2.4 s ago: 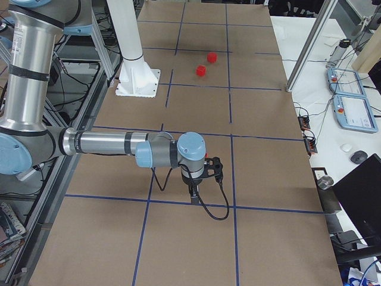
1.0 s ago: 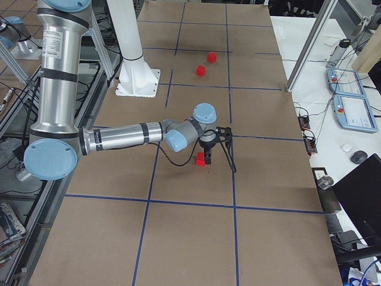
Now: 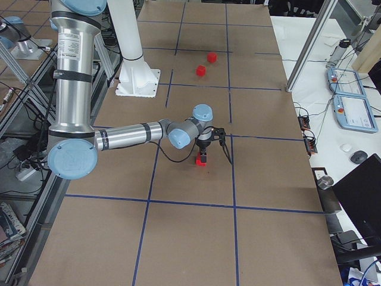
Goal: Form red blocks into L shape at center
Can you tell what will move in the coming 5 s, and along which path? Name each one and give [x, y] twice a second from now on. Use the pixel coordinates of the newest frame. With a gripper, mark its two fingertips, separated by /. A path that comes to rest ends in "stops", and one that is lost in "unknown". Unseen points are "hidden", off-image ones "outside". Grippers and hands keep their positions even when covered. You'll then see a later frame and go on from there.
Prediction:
red cube: [201, 159] [201, 159] [203, 155] [207, 140] [209, 124] [206, 106] [203, 88] [201, 81] stops
robot's right gripper: [203, 148]/[203, 162] [202, 152]/[202, 166] [201, 153]/[201, 167] [203, 142]/[204, 150] [212, 117]/[213, 124] [209, 90]/[209, 96] [204, 77]/[204, 82] [201, 79]/[200, 84] stops

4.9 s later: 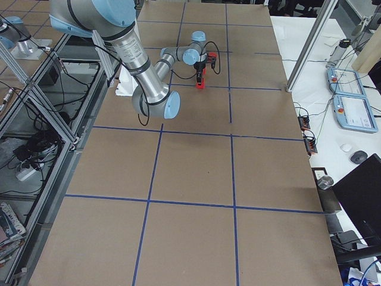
robot's left gripper: outside/[204, 2] outside/[204, 2] outside/[204, 2] outside/[206, 2] outside [223, 1]/[219, 5] [221, 16]/[215, 19] [215, 36]/[209, 41] [207, 54]/[202, 60] [205, 61]/[201, 68] [204, 65]/[200, 72]
robot's right gripper: [201, 81]/[200, 86] [201, 79]/[200, 86] [203, 73]/[202, 82] [219, 73]/[219, 82] [238, 105]/[245, 117] [233, 155]/[245, 172] [204, 193]/[212, 215] [198, 197]/[205, 219] [196, 198]/[203, 220] stops

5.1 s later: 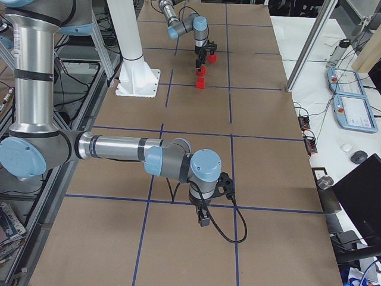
red cube: [201, 71] [201, 71] [202, 70] [207, 66] [210, 70] [211, 78] [211, 82] stops
robot's left gripper: [204, 65]/[200, 72] [203, 67]/[199, 75] [202, 69]/[199, 75] [208, 66]/[206, 71] [214, 69]/[213, 74] [214, 77]/[214, 83] [210, 81]/[210, 86] stops

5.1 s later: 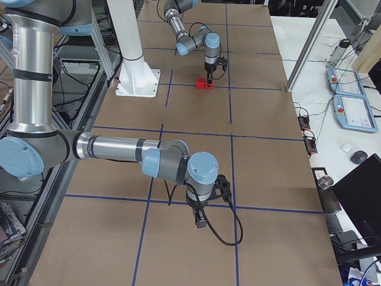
robot's left gripper: [209, 83]/[209, 88] [209, 83]/[209, 88] [209, 83]/[209, 88] [209, 83]/[209, 88] [209, 83]/[209, 88] [209, 83]/[209, 88] [209, 83]/[209, 88] [209, 83]/[209, 88] [209, 83]/[209, 88] [209, 82]/[209, 88] [214, 75]/[213, 83]

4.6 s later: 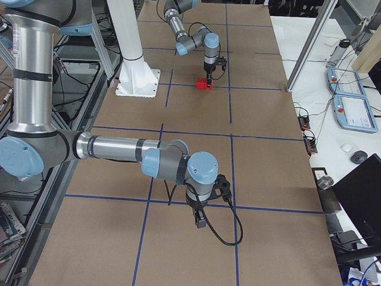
robot's left gripper: [209, 81]/[209, 88] [216, 73]/[215, 81] [221, 56]/[218, 62] [221, 51]/[213, 56] [219, 52]/[212, 56] [218, 52]/[212, 57] [216, 54]/[210, 59] [216, 56]/[210, 61] [214, 57]/[210, 61] [214, 52]/[212, 57] [211, 49]/[214, 53]

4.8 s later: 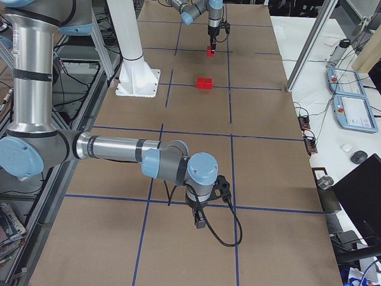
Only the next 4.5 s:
red cube: [211, 51] [212, 50] [212, 54] [212, 61] [212, 69] [211, 76] [209, 77] stops
robot's left gripper: [212, 50]/[213, 55] [210, 49]/[216, 52] [209, 53]/[217, 54] [210, 63]/[217, 63] [208, 71]/[215, 71] [207, 75]/[215, 75] [205, 77]/[213, 77] stops

